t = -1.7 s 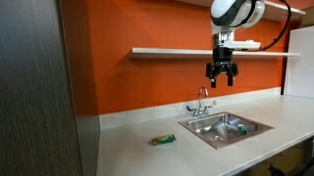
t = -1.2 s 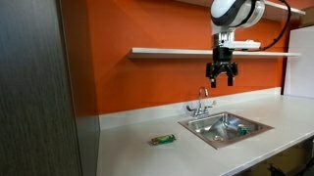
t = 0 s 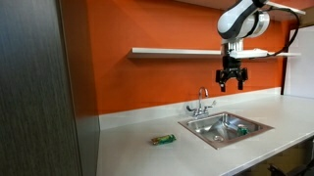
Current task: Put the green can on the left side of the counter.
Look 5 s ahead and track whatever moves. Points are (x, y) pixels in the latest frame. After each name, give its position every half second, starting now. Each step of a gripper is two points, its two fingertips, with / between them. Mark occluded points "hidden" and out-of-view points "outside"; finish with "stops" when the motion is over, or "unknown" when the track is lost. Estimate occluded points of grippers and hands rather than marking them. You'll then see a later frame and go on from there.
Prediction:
gripper: (239, 90)/(224, 92) (247, 96)/(231, 98) (250, 107)/(234, 108) (254, 113)/(238, 114) (253, 116)/(238, 118) (252, 119)/(237, 121) (252, 121)/(237, 122) (253, 124)/(238, 125) (253, 127)/(238, 129) stops

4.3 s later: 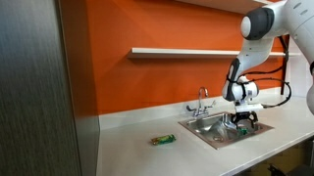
green can: (242, 133) (242, 133) (242, 133) (243, 132) (243, 132) (239, 132) (236, 125) (235, 117) (229, 111) (221, 108) (213, 112)
gripper: (252, 128)/(238, 129) (252, 128)/(237, 129) (252, 129)/(237, 130) (250, 130)/(239, 131) (249, 130)/(239, 131) (244, 129)/(235, 130) (241, 120)/(232, 122) (241, 113)/(232, 115) (235, 106)/(226, 109) (226, 103)/(218, 105) (217, 104)/(209, 107)

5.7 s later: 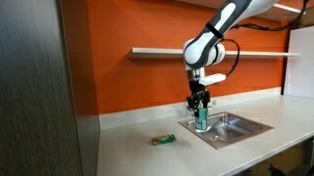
green can: (201, 119) (199, 126) (196, 131) (195, 136) (195, 139) stops
gripper: (205, 111)/(198, 115) (202, 118)/(195, 123) (200, 124)/(193, 129) (198, 128)/(192, 133) (199, 131)/(193, 136) (199, 131)/(192, 136) (200, 128)/(191, 135) (198, 119)/(189, 126) (200, 110)/(191, 116) (208, 100)/(198, 105) (214, 96)/(203, 101)

